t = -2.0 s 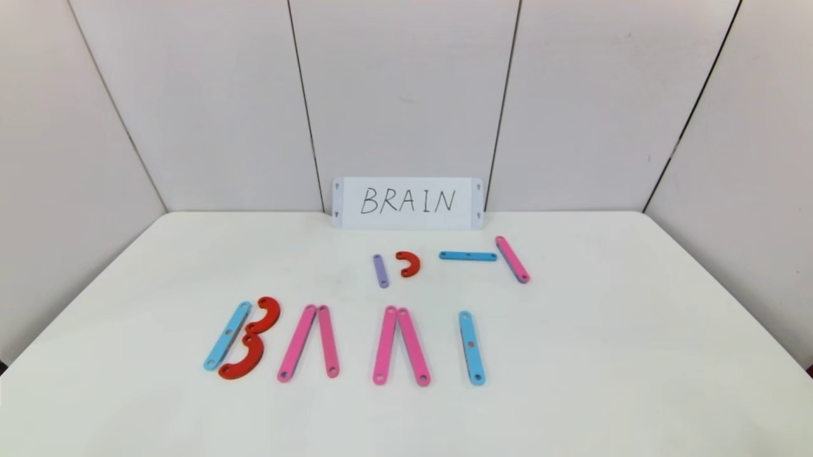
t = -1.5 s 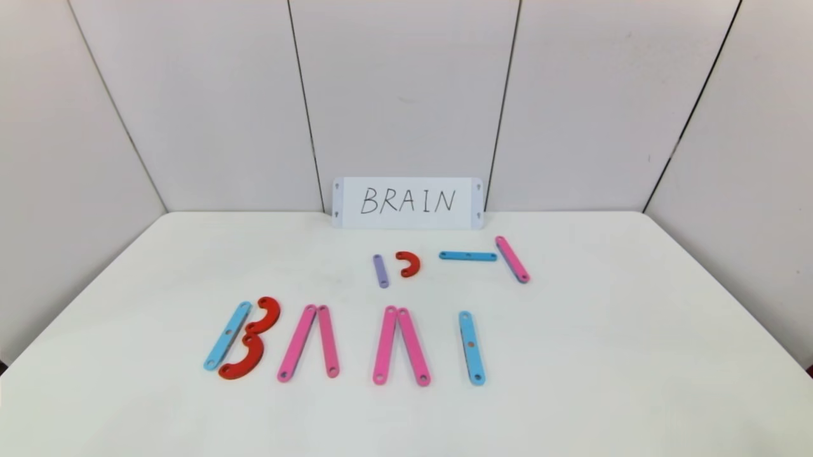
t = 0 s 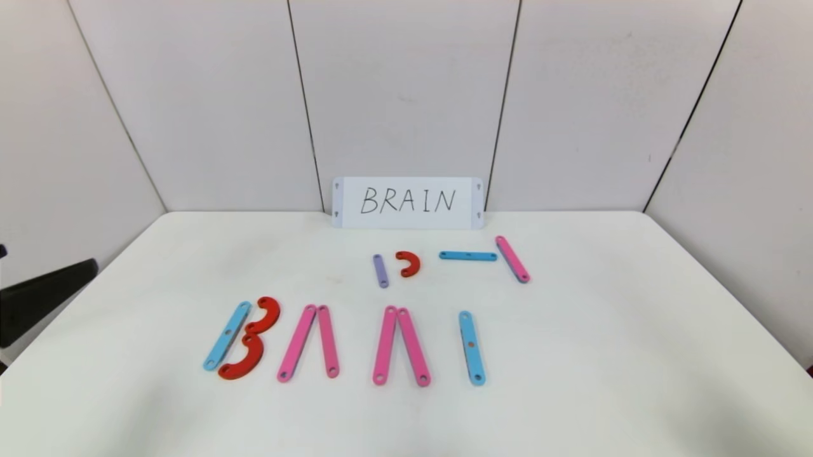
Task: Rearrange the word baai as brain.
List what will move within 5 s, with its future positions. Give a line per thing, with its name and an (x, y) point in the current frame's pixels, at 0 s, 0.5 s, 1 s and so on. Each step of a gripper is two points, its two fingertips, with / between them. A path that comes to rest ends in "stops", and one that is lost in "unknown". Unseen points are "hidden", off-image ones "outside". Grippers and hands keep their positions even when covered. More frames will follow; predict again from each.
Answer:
pink stick: (297, 343) (297, 343) (297, 343) (297, 343) (297, 343) (297, 343) (295, 340) (302, 306) (303, 279) (294, 266) (291, 260)
robot's left gripper: (7, 261)/(92, 270) (152, 239)/(216, 250) (220, 274)/(275, 292) (246, 309)/(295, 337) (264, 322)/(311, 351) (275, 335)/(306, 354) (288, 342)/(295, 346) (295, 323)/(303, 326) (299, 258)/(306, 259) (286, 252)/(293, 252) (283, 259)/(296, 259)
robot's right gripper: outside (693, 194)/(757, 186) (580, 232)/(633, 220) (550, 252)/(599, 238) (546, 256)/(595, 242) (545, 258)/(595, 244) (546, 260)/(595, 246) stops

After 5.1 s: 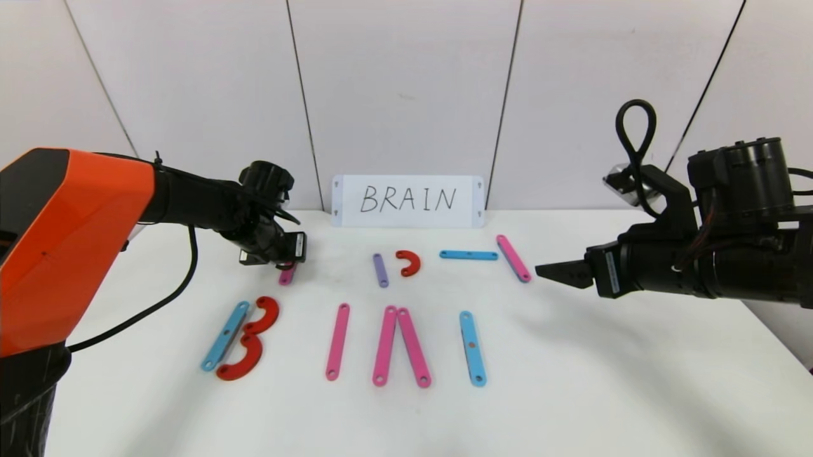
pink stick: (338, 341) (338, 341) (338, 341) (338, 341) (338, 341) (335, 341) (328, 341) (329, 294) (325, 258) (330, 265) (346, 261)
robot's left gripper: (279, 260)/(300, 259) (265, 259)/(314, 257) (286, 291)/(339, 302) (300, 316)/(354, 333) (305, 320)/(359, 336) (317, 326)/(349, 335) (329, 331)/(337, 333) (327, 287)/(334, 288) (322, 249)/(329, 248) (326, 258)/(332, 257) (340, 254)/(346, 253)

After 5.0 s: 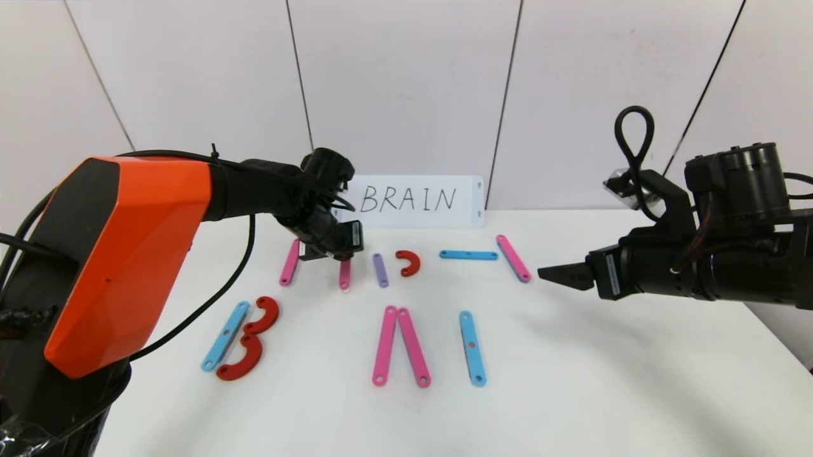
pink stick: (346, 261) (394, 259) (425, 259) (438, 268) (447, 280) (451, 285) stops
robot's left gripper: (340, 254)/(346, 253) (389, 249)/(395, 249) (422, 251)/(428, 252) (439, 261)/(445, 264) (446, 272)/(450, 277) (453, 278)/(457, 283) (450, 272)/(464, 288) (444, 253)/(475, 287) (400, 219)/(439, 245) (323, 221)/(367, 237) (267, 232)/(314, 242)
robot's right gripper: (548, 270)/(597, 256) (556, 248)/(608, 236) (575, 234)/(630, 223) (580, 230)/(635, 219) (580, 231)/(635, 220) (578, 234)/(633, 222) (577, 235)/(632, 222) (578, 234)/(633, 222) (578, 235)/(633, 222) (570, 240)/(620, 230) (570, 244)/(615, 236)

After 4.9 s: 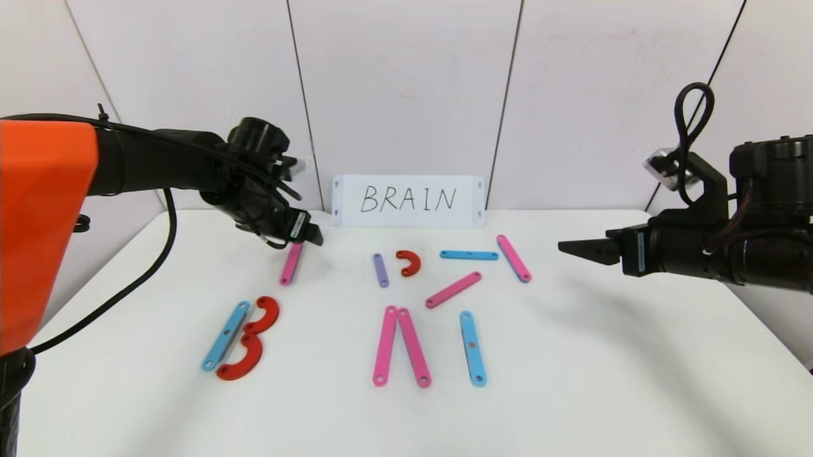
pink stick: (292, 261) (292, 261) (292, 261) (292, 261) (292, 260) (291, 258) (291, 259) (290, 293) (291, 326) (293, 331) (294, 335)
robot's left gripper: (276, 229)/(322, 240) (253, 237)/(300, 245) (254, 251)/(300, 256) (261, 255)/(306, 258) (277, 257)/(300, 259) (287, 259)/(294, 260) (290, 251)/(297, 251) (284, 283)/(293, 283) (289, 319)/(298, 318) (291, 323)/(300, 323) (291, 326)/(300, 326)
robot's right gripper: (569, 242)/(614, 234) (574, 242)/(616, 237) (573, 247)/(615, 241) (573, 248)/(615, 243) (573, 249)/(615, 243) (573, 250)/(614, 244) (573, 251)/(614, 245) (573, 251)/(615, 245) (572, 252)/(614, 246) (569, 257)/(610, 250) (566, 260)/(608, 252)

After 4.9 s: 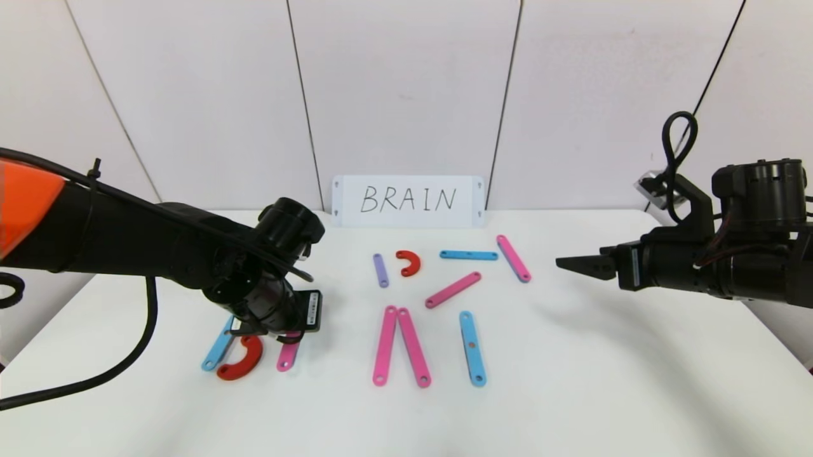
robot's left gripper: (290, 326)/(300, 325) (295, 333)/(304, 333) (294, 335)/(304, 335) (276, 334)/(322, 333) (269, 332)/(330, 331) (252, 324)/(316, 325) (244, 332)/(307, 339) (238, 338)/(301, 349) (235, 337)/(299, 349) (265, 327)/(327, 332) (276, 320)/(335, 319)

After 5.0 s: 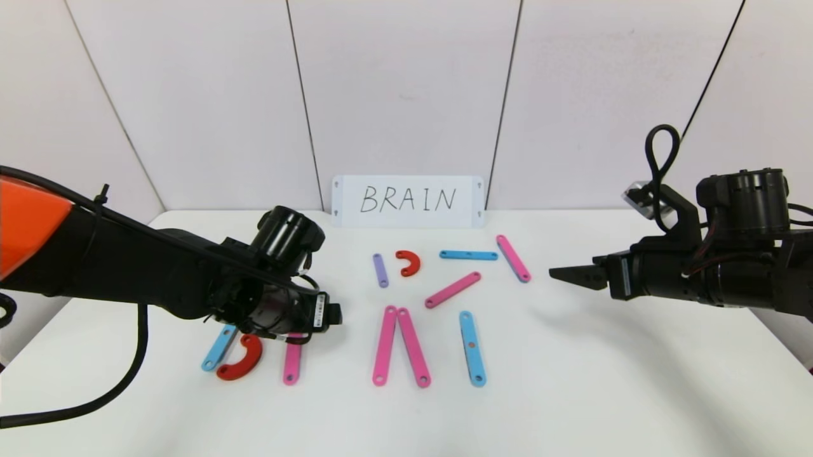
robot's left gripper: (276, 320)/(335, 319) (286, 323)/(343, 321) (293, 320)/(348, 316) (300, 307)/(355, 304) (322, 250)/(375, 250) (351, 234)/(401, 238) (370, 242)/(418, 251) (387, 252)/(435, 262) (392, 256)/(440, 263) (395, 260)/(437, 265) (412, 262)/(421, 263)
robot's right gripper: (559, 270)/(600, 261) (558, 272)/(599, 263) (558, 272)/(599, 263) (558, 272)/(599, 263) (559, 268)/(601, 260) (564, 261)/(605, 254) (578, 252)/(619, 247) stops

